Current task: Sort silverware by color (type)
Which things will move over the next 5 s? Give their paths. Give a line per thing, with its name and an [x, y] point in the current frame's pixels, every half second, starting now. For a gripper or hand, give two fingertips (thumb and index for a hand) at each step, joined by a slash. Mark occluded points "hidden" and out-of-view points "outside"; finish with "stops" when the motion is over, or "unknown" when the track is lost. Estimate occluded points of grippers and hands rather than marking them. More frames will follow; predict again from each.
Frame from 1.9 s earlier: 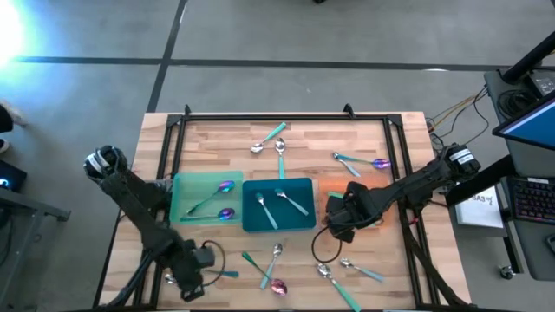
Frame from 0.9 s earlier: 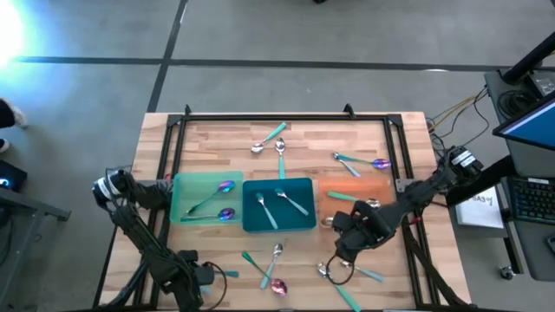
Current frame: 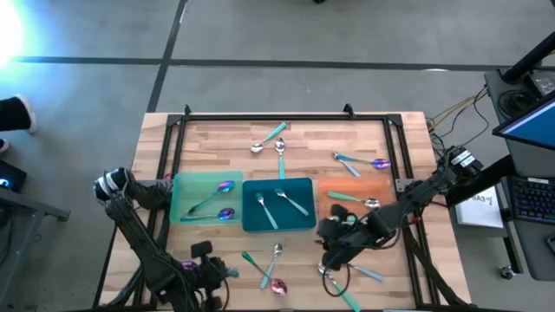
small silver spoon with blue handle: [217, 276] [239, 253] [254, 234] [262, 224] [266, 221] [270, 216] [283, 188] [286, 191] [285, 195] [283, 199] [284, 200]
robot's left gripper: [229, 272]/[229, 274] [252, 238]/[252, 240] [266, 225]/[267, 227] [272, 213]/[273, 214] [276, 210]/[277, 211] [275, 207]/[278, 210] [274, 208]/[282, 217] [276, 231]/[281, 240] [247, 234]/[251, 241] [236, 255]/[238, 263] [234, 269]/[234, 278]
robot's right gripper: [316, 241]/[317, 235] [289, 255]/[288, 243] [277, 238]/[277, 225] [273, 228]/[274, 215] [271, 217]/[272, 207] [271, 206]/[271, 205] [277, 176]/[277, 176] [283, 192]/[283, 192] [281, 197]/[283, 192] [287, 222]/[287, 215] [301, 250]/[301, 243]

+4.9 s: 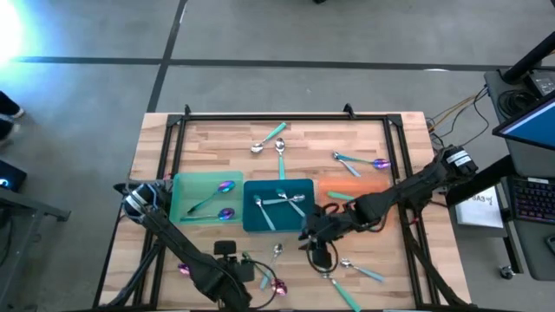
iridescent spoon with teal handle: [206, 270] [206, 270] [206, 270] [206, 270] [217, 247] [211, 207] [205, 183] stops
human hand: outside outside outside outside outside outside outside outside outside [297, 305]/[299, 294] [289, 294]/[292, 282]
robot's left gripper: [233, 268]/[234, 277] [208, 270]/[207, 278] [202, 265]/[201, 272] [202, 270]/[202, 271] [221, 256]/[221, 256] [210, 194]/[210, 194] [207, 184]/[208, 186] [216, 183]/[221, 190] [228, 184]/[233, 191] [223, 171]/[228, 178] [216, 162]/[222, 168]
robot's right gripper: [299, 248]/[299, 240] [307, 259]/[306, 251] [305, 256]/[305, 249] [305, 256]/[305, 248] [305, 256]/[305, 248] [309, 254]/[308, 246] [317, 248]/[318, 240] [307, 215]/[309, 208] [289, 165]/[289, 158] [277, 144]/[276, 138] [271, 135]/[269, 129]

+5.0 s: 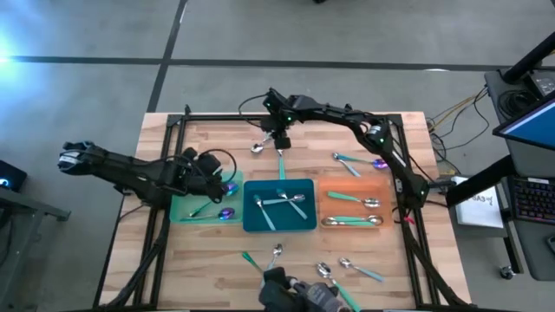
large silver spoon with green handle: [268, 139] [268, 139] [268, 139] [271, 139] [273, 132] [276, 124] [291, 133] [309, 155] [334, 182] [342, 199] [350, 207]
human hand: [289, 294]/[292, 282] [287, 288]/[291, 275] [287, 287]/[291, 275] [290, 281]/[294, 270] [297, 283]/[302, 272] [304, 286]/[311, 275] [317, 301]/[325, 289] outside outside outside outside
robot's left gripper: [216, 162]/[222, 168] [212, 155]/[219, 161] [212, 154]/[218, 160] [212, 154]/[218, 160] [212, 154]/[218, 160] [212, 154]/[218, 160] [212, 154]/[218, 160] [212, 154]/[218, 160] [215, 157]/[220, 163] [226, 166]/[231, 173] [241, 175]/[245, 181]
robot's right gripper: [271, 135]/[269, 129] [273, 134]/[272, 128] [274, 134]/[272, 128] [279, 134]/[277, 129] [285, 136]/[284, 133] [286, 126]/[286, 124] [303, 134]/[303, 133] [321, 158]/[321, 157] [343, 188]/[344, 186] [350, 205]/[351, 201] [352, 216]/[354, 208]

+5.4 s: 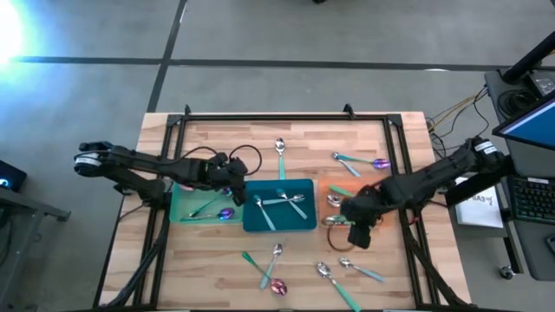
small silver spoon with blue handle: [362, 270] [362, 270] [362, 270] [360, 267] [332, 246] [299, 224] [293, 222] [285, 207] [279, 203] [283, 203] [287, 204]
robot's left gripper: [243, 175]/[247, 181] [247, 176]/[251, 183] [256, 181]/[260, 187] [256, 186]/[260, 193] [273, 203]/[273, 212] [295, 221]/[295, 231] [301, 217]/[301, 224] [296, 210]/[297, 213] [275, 197]/[275, 199] [265, 202]/[267, 207] [267, 229]/[267, 234]
robot's right gripper: [354, 237]/[356, 230] [363, 267]/[365, 260] [366, 276]/[367, 268] [367, 271]/[367, 270] [330, 240]/[331, 239] [296, 223]/[297, 222] [294, 224]/[294, 222] [299, 227]/[301, 218] [321, 240]/[324, 232] [333, 258]/[335, 250] [337, 250]/[339, 242]

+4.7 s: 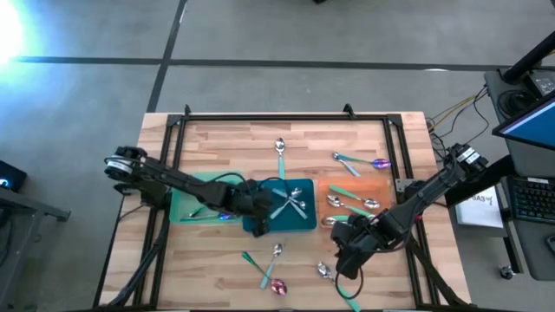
small silver spoon with blue handle: [289, 199] [289, 199] [289, 199] [290, 208] [290, 229] stops
small silver spoon with blue handle: [287, 204] [287, 204] [287, 204] [288, 208] [289, 218] stops
iridescent spoon with green handle: [266, 275] [266, 275] [266, 275] [266, 275] [266, 275] [266, 275] [266, 275] [266, 271] [258, 256] [229, 212] [212, 194]
small silver spoon with blue handle: [291, 204] [291, 204] [292, 204] [293, 207] [293, 217] stops
robot's left gripper: [268, 207]/[270, 212] [256, 254]/[255, 260] [262, 265]/[261, 271] [265, 271]/[264, 276] [264, 266]/[262, 272] [264, 270]/[261, 276] [264, 266]/[263, 272] [263, 268]/[263, 269] [259, 257]/[259, 258] [228, 209]/[228, 209] [207, 189]/[207, 189]
robot's right gripper: [336, 256]/[338, 248] [337, 249]/[339, 241] [336, 247]/[338, 239] [337, 246]/[339, 238] [337, 246]/[339, 238] [337, 247]/[339, 238] [337, 247]/[338, 238] [336, 247]/[338, 239] [337, 247]/[338, 239] [336, 246]/[337, 238] [332, 240]/[334, 232]

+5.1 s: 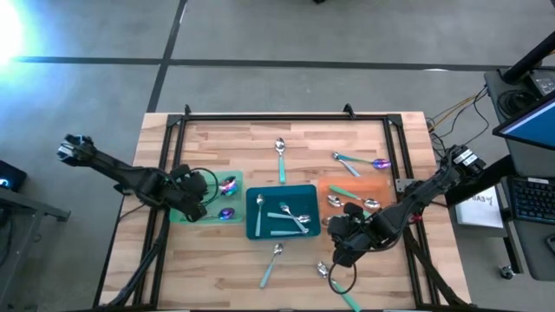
iridescent spoon with green handle: [210, 192] [211, 217] stops
large silver spoon with green handle: [281, 160] [281, 160] [281, 160] [281, 160] [281, 160] [281, 160] [281, 160] [282, 160] [290, 156] [315, 165] [336, 185]
robot's left gripper: [207, 190]/[208, 192] [214, 192]/[215, 194] [219, 192]/[220, 194] [216, 186]/[217, 188] [213, 182]/[214, 184] [209, 180]/[210, 182] [206, 179]/[207, 181] [206, 178]/[207, 179] [206, 178]/[207, 179] [209, 180]/[211, 182] [220, 184]/[221, 186]
robot's right gripper: [332, 239]/[334, 231] [324, 220]/[327, 212] [309, 180]/[313, 173] [289, 163]/[294, 158] [279, 162]/[285, 159] [276, 160]/[282, 157] [278, 162]/[282, 158] [280, 159]/[282, 157] [280, 149]/[280, 148] [315, 165]/[315, 164] [343, 194]/[343, 193]

